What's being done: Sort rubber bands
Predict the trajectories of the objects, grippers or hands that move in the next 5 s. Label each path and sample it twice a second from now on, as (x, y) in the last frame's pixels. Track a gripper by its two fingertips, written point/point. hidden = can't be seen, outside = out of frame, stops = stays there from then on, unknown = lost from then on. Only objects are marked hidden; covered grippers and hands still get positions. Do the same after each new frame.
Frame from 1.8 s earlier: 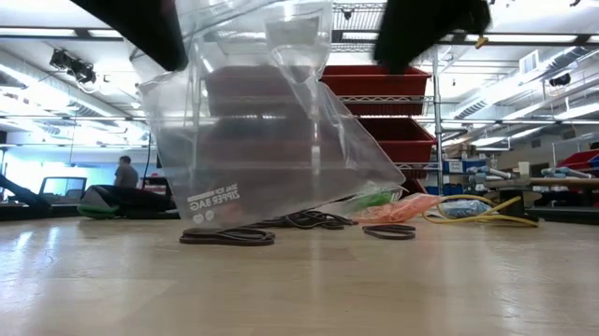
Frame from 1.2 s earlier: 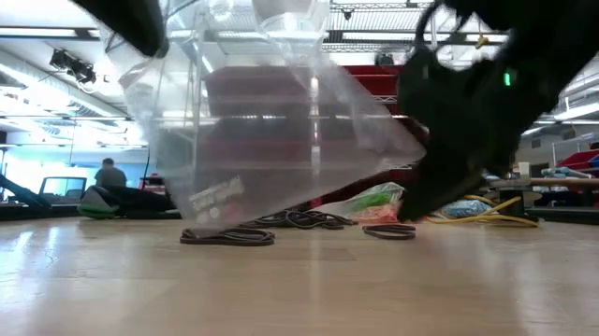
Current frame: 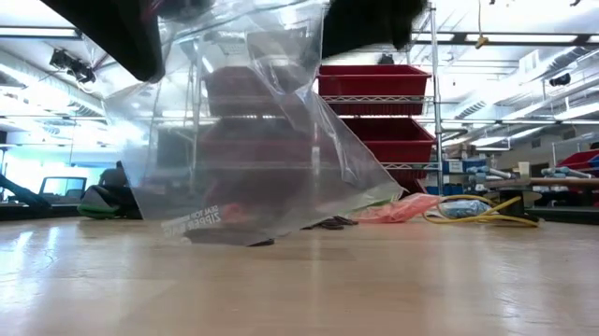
clear plastic zipper bag: (236, 119) (232, 119) (232, 119) (233, 119) (234, 119) (235, 119) (229, 119) (211, 121) (190, 129) stops
dark brown rubber band: (299, 47) (251, 33) (247, 27) (249, 34) (260, 61) (271, 88) (261, 141) (220, 214) (180, 221) (182, 219) (187, 218)
dark brown rubber band: (227, 234) (227, 234) (227, 234) (227, 234) (227, 234) (227, 234) (227, 234) (227, 234) (227, 234) (297, 231) (338, 230)
dark brown rubber band: (227, 240) (227, 240) (227, 240) (227, 240) (227, 240) (227, 240) (227, 240) (227, 240) (227, 240) (296, 236) (338, 236)
robot's left gripper: (150, 76)/(150, 76) (144, 71)/(143, 71) (142, 70)/(142, 70) (142, 68)/(142, 68) (145, 64)/(145, 64) (146, 62)/(146, 62) (145, 63)/(145, 63) (121, 68)/(121, 68) (111, 68)/(110, 68) stops
robot's right gripper: (302, 64)/(302, 64) outside outside outside outside outside outside (342, 44)/(350, 58) (262, 230)/(274, 229) (311, 250)/(311, 250) (406, 158)/(406, 158)

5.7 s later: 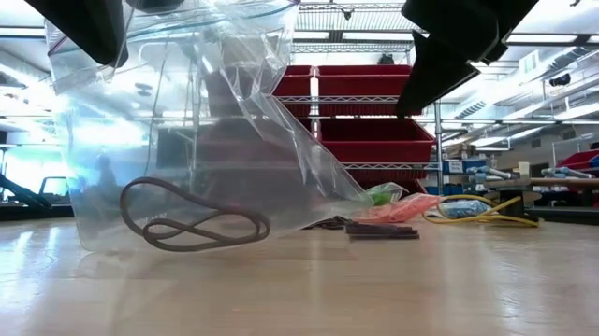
dark brown rubber band: (380, 230) (380, 230) (380, 230) (373, 231) (348, 113) (337, 26) hidden hidden hidden hidden (191, 39)
robot's right gripper: (398, 116)/(405, 113) (378, 169)/(387, 169) (388, 224)/(396, 222) (375, 238)/(375, 238) (339, 87)/(339, 87) outside outside outside outside outside outside

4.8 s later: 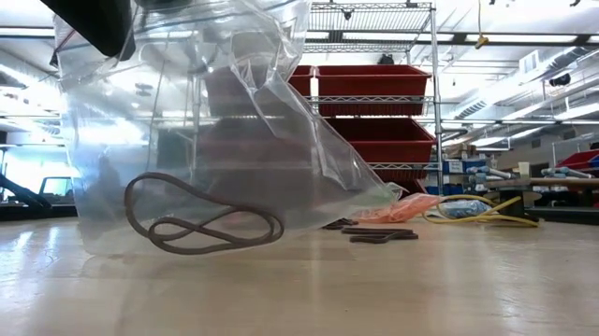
clear plastic zipper bag: (202, 127) (194, 132) (186, 137) (178, 142) (179, 141) (179, 141) (180, 140) (179, 141) (178, 142) (166, 151) (152, 163)
dark brown rubber band: (203, 217) (185, 220) (168, 223) (150, 226) (153, 226) (156, 225) (159, 225) (159, 224) (159, 223) (136, 226) (107, 230)
dark brown rubber band: (192, 19) (190, 70) (189, 121) (187, 173) (193, 183) (199, 193) (206, 202) (215, 206) (225, 210) (206, 218) (180, 226)
dark brown rubber band: (384, 237) (384, 237) (384, 237) (384, 237) (370, 233) (356, 230) (333, 209) (278, 123) (222, 36) (205, 92) (198, 184)
robot's right gripper: outside outside outside/(245, 7) outside (416, 178)/(427, 177) (370, 251)/(388, 246) (358, 237)/(358, 237) (331, 18)/(331, 18) outside outside (216, 5)/(220, 14)

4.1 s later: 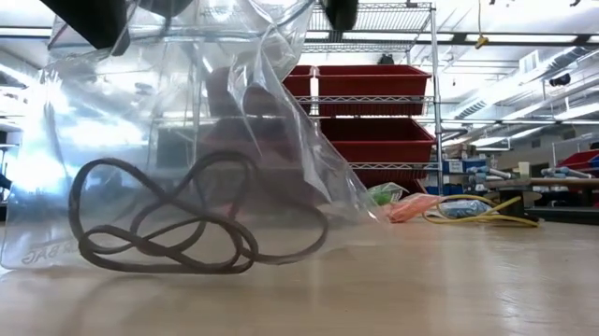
clear plastic zipper bag: (178, 142) (163, 154) (149, 166) (144, 169) (154, 158) (156, 158) (157, 160) (157, 162) (163, 162) stops
dark brown rubber band: (159, 223) (130, 227) (102, 231) (89, 232) (100, 230) (101, 231) (98, 235) (95, 238) (101, 239) stops
dark brown rubber band: (226, 211) (201, 220) (175, 228) (169, 231) (195, 227) (200, 228) (201, 233) (201, 237) (215, 238) stops
dark brown rubber band: (211, 19) (203, 111) (196, 202) (197, 255) (210, 247) (215, 249) (217, 253) (220, 258) (234, 258) stops
dark brown rubber band: (292, 221) (292, 221) (292, 221) (292, 221) (292, 221) (297, 214) (305, 201) (313, 188) (314, 97) (306, 33) hidden
robot's left gripper: (114, 47)/(114, 47) (114, 47)/(113, 47) (113, 49)/(112, 49) (113, 49)/(113, 49) (114, 47)/(114, 47) (117, 42)/(117, 41) (115, 48)/(114, 48) (100, 56)/(100, 55) (112, 51)/(110, 51) (113, 56)/(112, 55) (117, 56)/(116, 56)
robot's right gripper: outside (209, 12)/(209, 12) outside/(223, 17) outside (396, 61)/(404, 70) (362, 195)/(373, 194) (318, 251)/(330, 247) (340, 217)/(340, 217) (332, 37)/(332, 37) outside outside

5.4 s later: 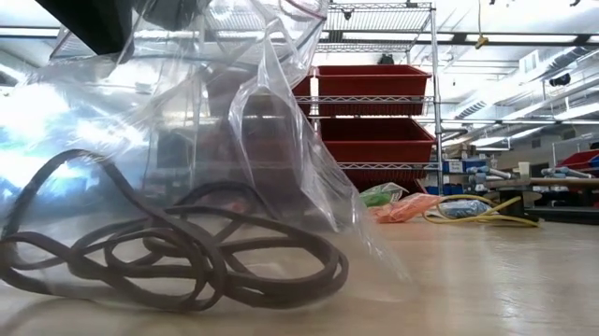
clear plastic zipper bag: (165, 162) (166, 162) (164, 162) (166, 162) (166, 162) (174, 145) (176, 125) (149, 120) (151, 122) stops
dark brown rubber band: (105, 239) (108, 239) (106, 239) (108, 238) (103, 239) (121, 214) (133, 189) (107, 189) (114, 193) (105, 198) (110, 201)
dark brown rubber band: (219, 240) (222, 240) (219, 240) (221, 240) (219, 240) (211, 212) (197, 185) (170, 185) (177, 187) stops
dark brown rubber band: (237, 260) (240, 260) (237, 260) (239, 260) (238, 262) (227, 229) (208, 196) (174, 198) (179, 200) (173, 204) (179, 205)
dark brown rubber band: hidden (197, 9) (193, 48) (179, 90) (185, 132) (197, 153) (200, 166) (170, 168) (175, 171) (170, 174) (176, 173)
pile of dark rubber bands: (294, 223) (294, 223) (294, 223) (294, 223) (294, 223) (294, 223) (294, 223) (294, 223) (295, 223) (298, 224) (369, 228)
robot's left gripper: (118, 54)/(117, 54) (119, 53)/(118, 52) (116, 54)/(115, 54) (117, 52)/(116, 52) (117, 52)/(116, 52) (130, 55)/(129, 55) (134, 53)/(134, 53) (113, 37)/(112, 37) (109, 33)/(109, 33) (103, 30)/(103, 30) (99, 29)/(98, 29)
robot's right gripper: outside outside outside outside outside/(261, 5) outside outside (351, 157)/(358, 159) (296, 224)/(307, 224) (299, 251)/(299, 251) (410, 256)/(410, 256)

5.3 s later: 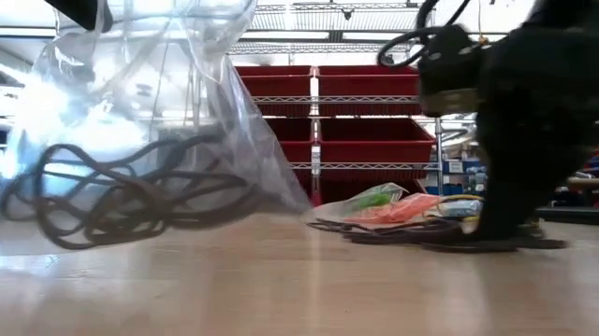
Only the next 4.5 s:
clear plastic zipper bag: (146, 127) (142, 127) (144, 127) (148, 127) (156, 127) (165, 127) (161, 129) (161, 127) (164, 125) (166, 125)
dark brown rubber band: (101, 199) (95, 198) (100, 198) (104, 199) (112, 200) (120, 201) (113, 202) (113, 200) (117, 197) (120, 196)
dark brown rubber band: (172, 187) (168, 187) (168, 189) (170, 190) (178, 190) (185, 190) (180, 190) (180, 189) (186, 186) (189, 185)
dark brown rubber band: (174, 203) (170, 203) (170, 205) (172, 206) (179, 206) (185, 207) (180, 209) (180, 208) (186, 204) (189, 203)
dark brown rubber band: (172, 172) (168, 172) (170, 173) (172, 174) (179, 174) (185, 174) (182, 174) (182, 172) (186, 169) (189, 169)
pile of dark rubber bands: (447, 234) (474, 236) stops
dark brown rubber band: (321, 224) (321, 224) (321, 224) (321, 224) (321, 224) (321, 224) (323, 224) (321, 190) (271, 57) (207, 28)
robot's left gripper: (100, 24)/(100, 24) (101, 25)/(100, 25) (104, 27)/(103, 27) (113, 30)/(112, 30) (119, 32)/(118, 32) (115, 32)/(114, 32) (114, 33)/(113, 33) (116, 29)/(115, 29) (117, 28)/(116, 28) (119, 25)/(119, 25)
robot's right gripper: (504, 259)/(504, 259) (488, 221)/(488, 222) (470, 197)/(471, 207) (411, 117)/(416, 133) (347, 152)/(358, 155) (334, 235)/(344, 234) (341, 229)/(341, 229) (335, 147)/(335, 147) outside outside

